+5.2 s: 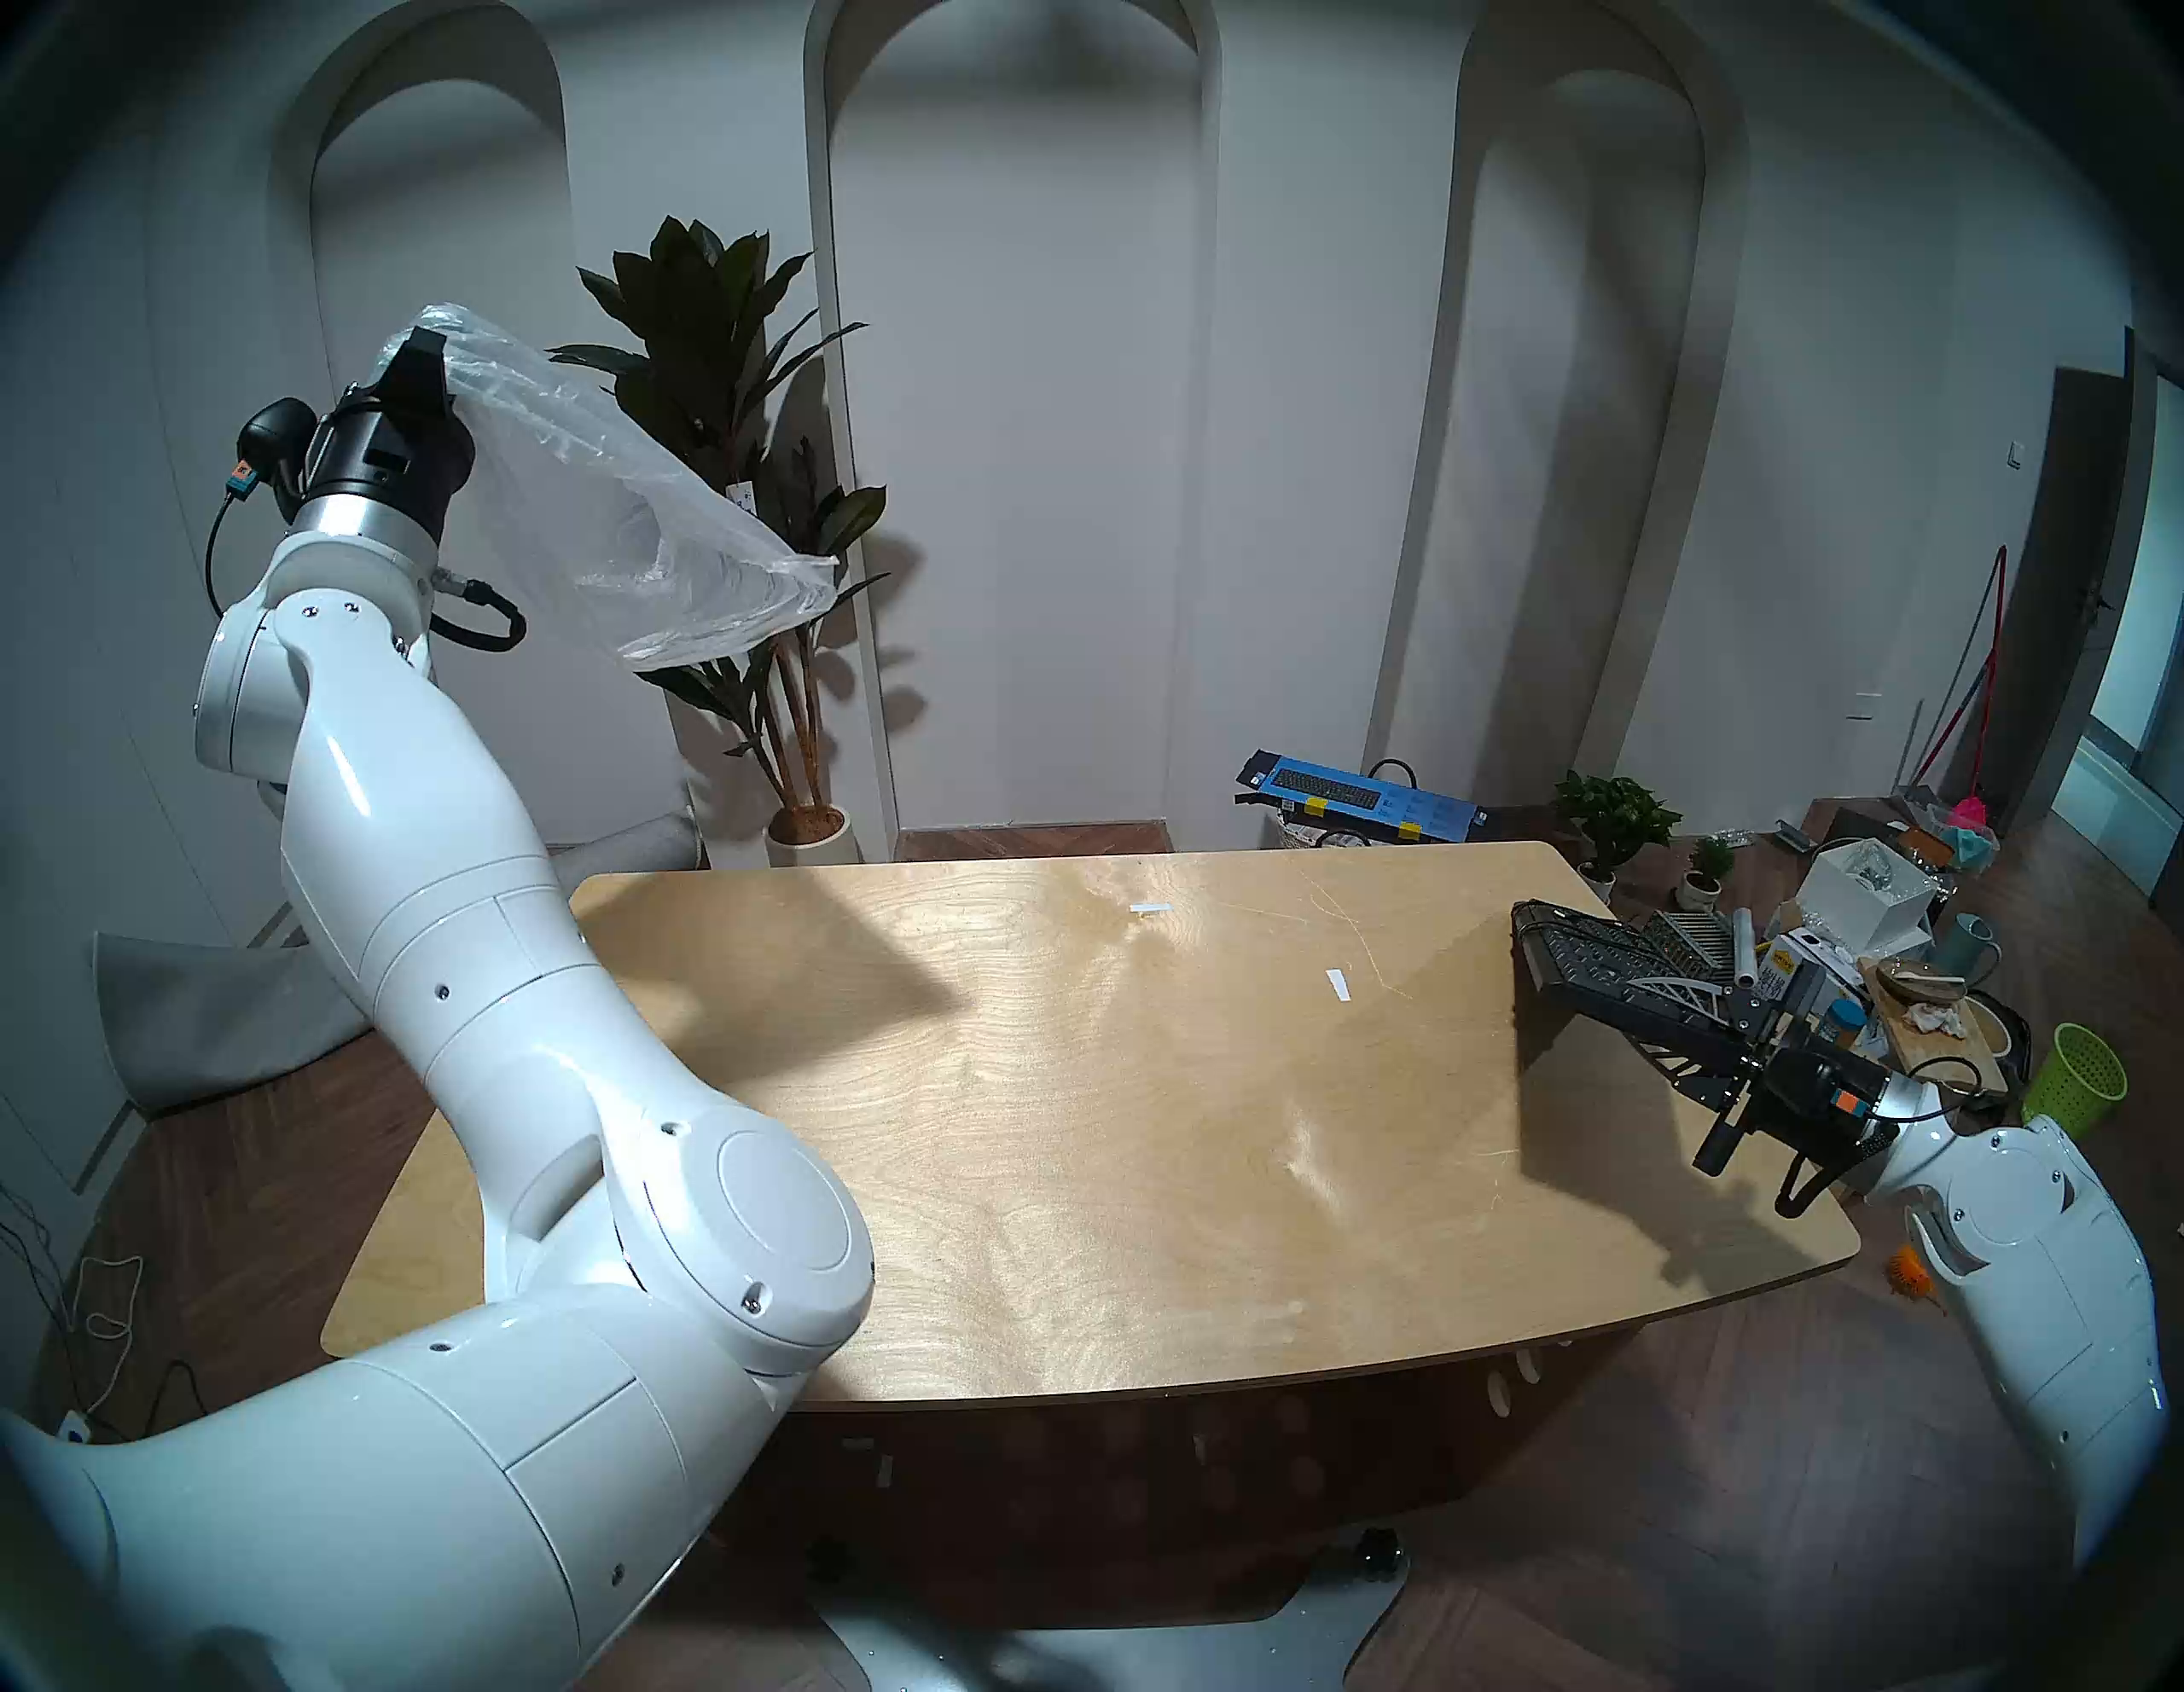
black keyboard: (1611, 979) (1512, 965) (1456, 982) (1455, 990) (1464, 976) (1416, 940) (1368, 904) (1395, 904) (1411, 922) (1424, 938) (1449, 949)
clear plastic bag: (601, 508) (563, 539) (526, 602) (547, 636) (570, 641) (570, 626) stops
robot's left gripper: (441, 304)/(442, 301) (369, 334)/(370, 331) (324, 385)/(325, 382) (351, 395)/(352, 392) (364, 403)/(364, 400) (360, 394)/(361, 391) (363, 365)/(363, 362) (381, 355)/(381, 352) stops
robot's right gripper: (1625, 983)/(1606, 1018) (1509, 988)/(1493, 1026) (1432, 1039)/(1424, 1081) (1411, 1064)/(1409, 1109) (1421, 1035)/(1412, 1079) (1299, 959)/(1279, 1001) (1281, 869)/(1254, 898) (1315, 913)/(1292, 946) (1318, 924)/(1290, 952) (1298, 962)/(1271, 995) (1339, 974)/(1311, 1007)

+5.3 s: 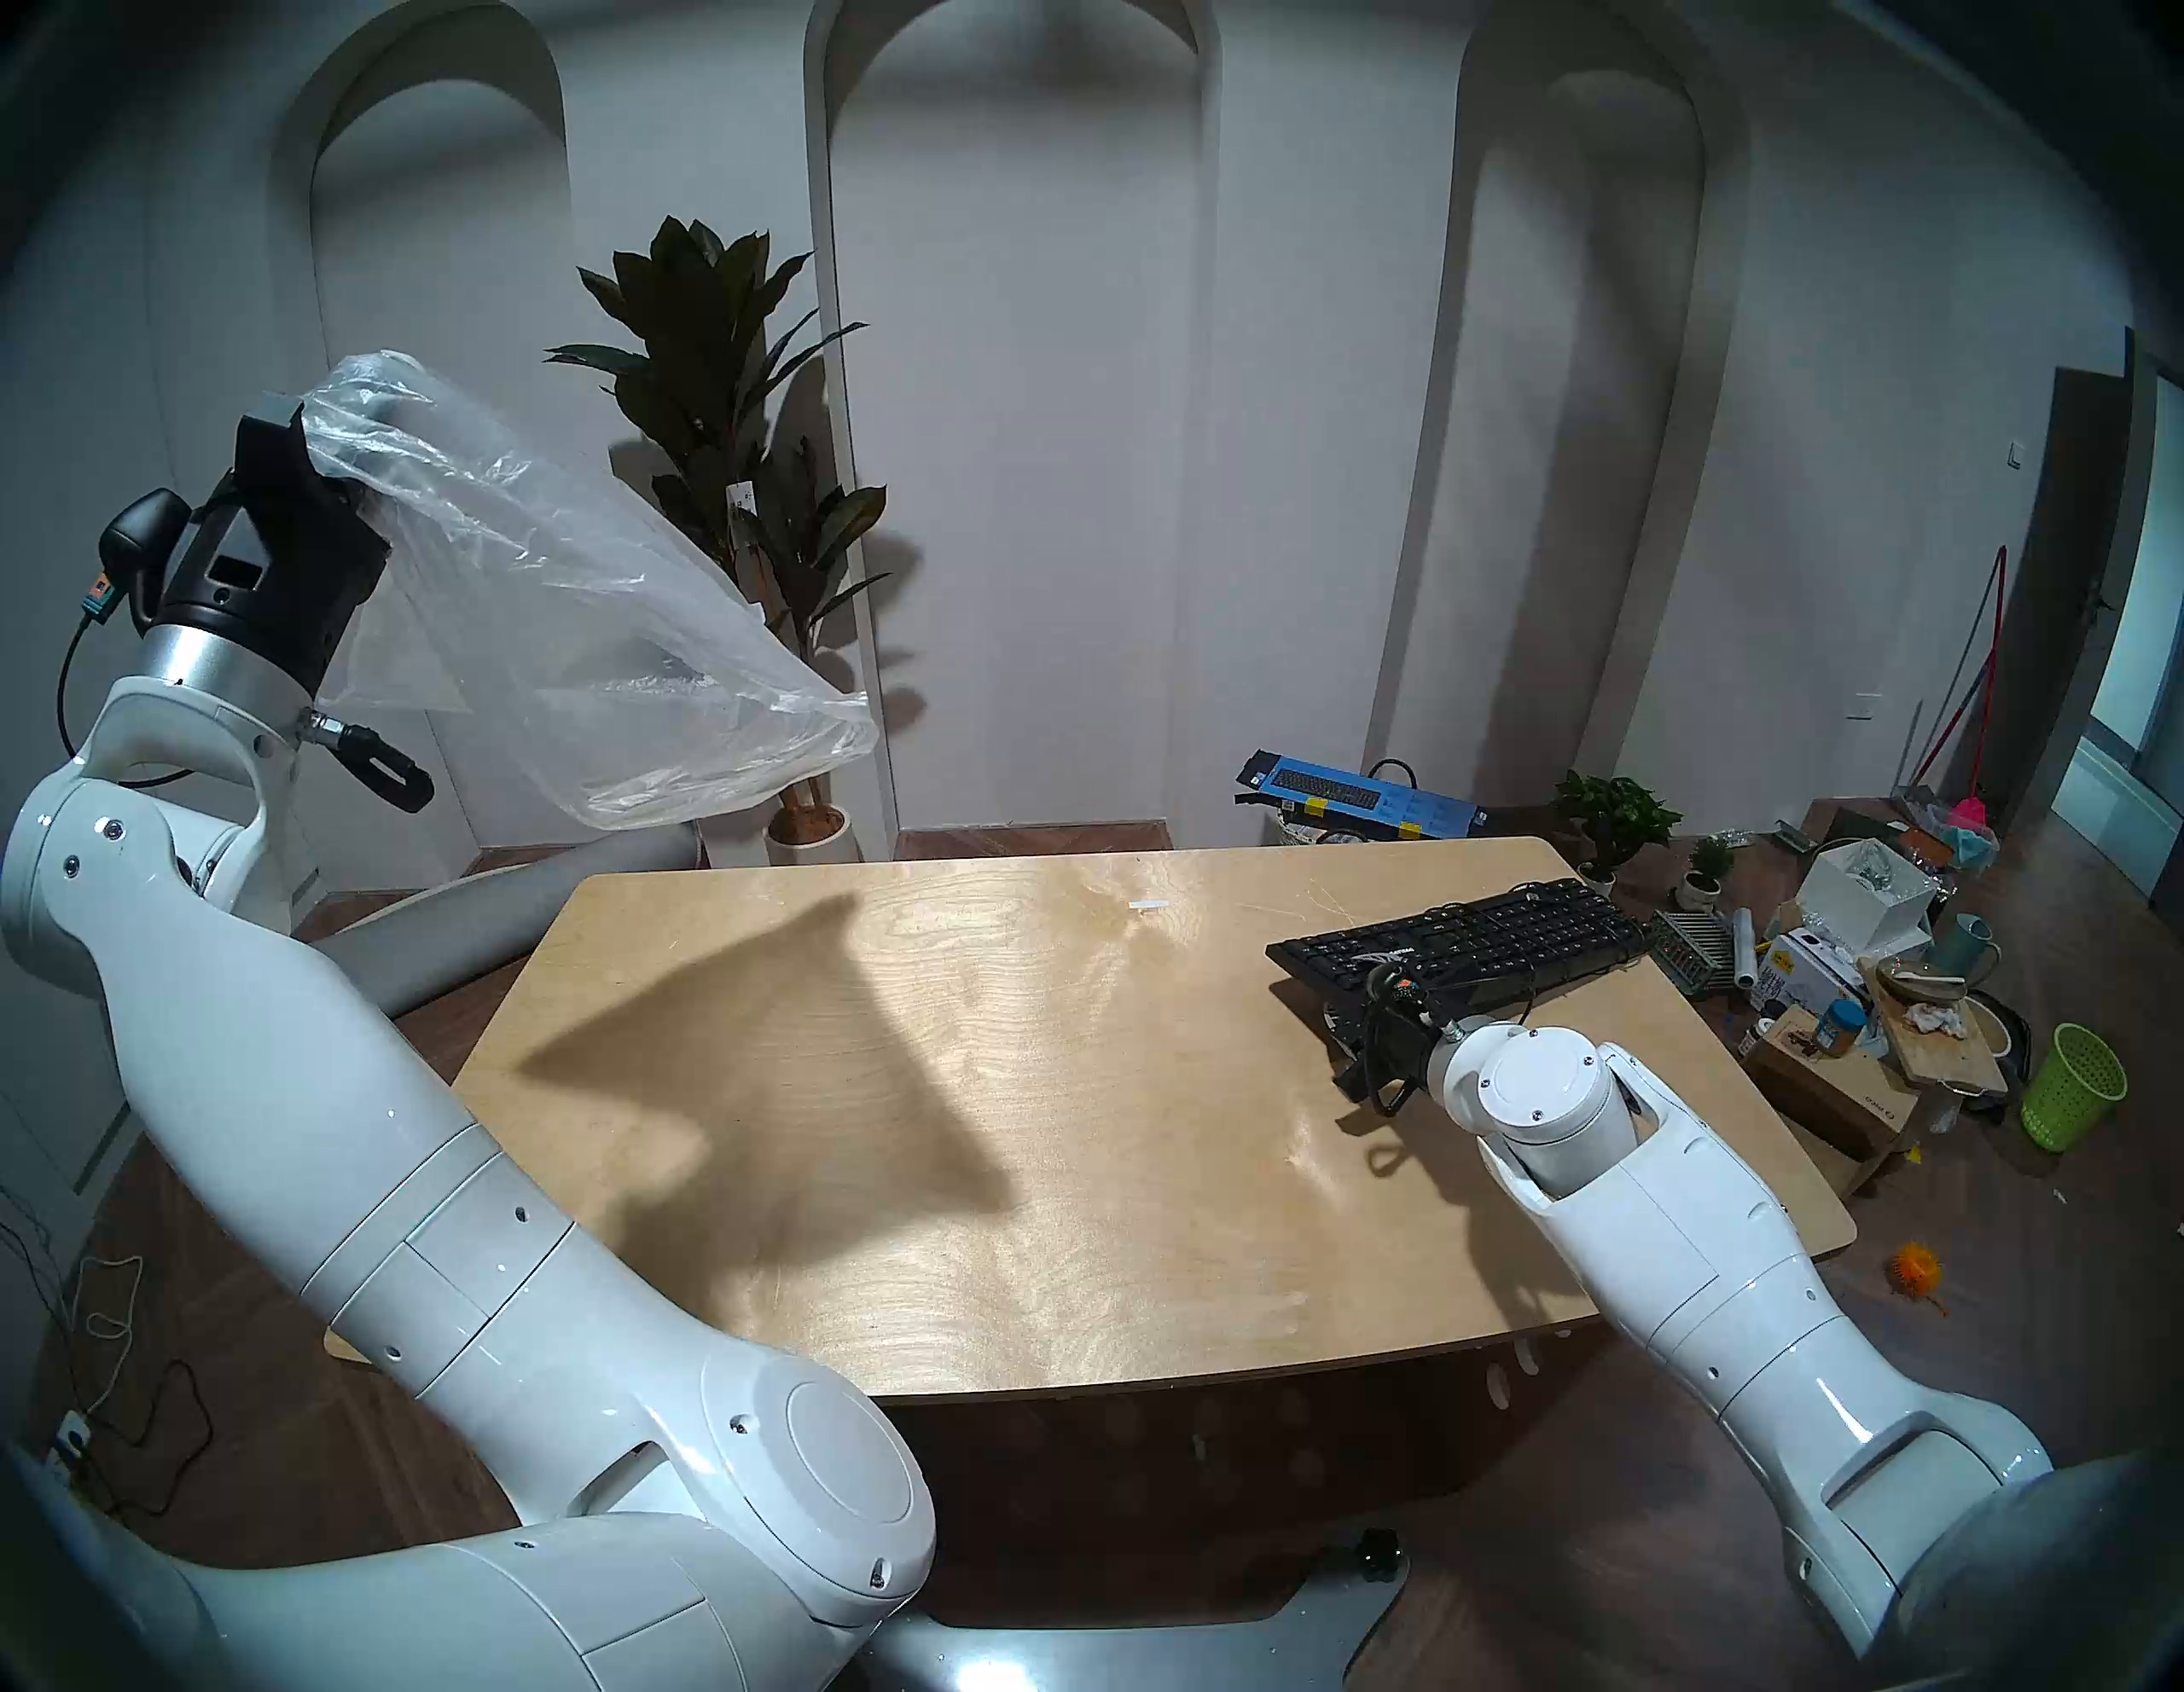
clear plastic bag: (577, 611) (577, 602) (585, 587) (651, 631) (731, 690) (805, 777) (883, 975) (919, 1099) (935, 1116) (964, 1095) (986, 1078)
robot's left gripper: (388, 359)/(388, 355) (393, 352)/(393, 348) (398, 332)/(398, 328) (450, 287)/(451, 283) (590, 348)/(591, 345) (698, 521)/(699, 518) (843, 742)/(845, 740) (885, 911)/(887, 909) (885, 890)/(888, 889) (904, 870)/(994, 879) (831, 839)/(920, 880)
robot's right gripper: (1355, 974)/(1324, 1003) (1311, 1004)/(1274, 1038) (1301, 895)/(1236, 946) (1461, 646)/(1374, 669) (1751, 542)/(1655, 522) (1877, 553)/(1785, 517) (1888, 595)/(1797, 557) (1865, 629)/(1773, 591) (1849, 625)/(1757, 587) (1842, 619)/(1747, 586) (1853, 630)/(1758, 600)

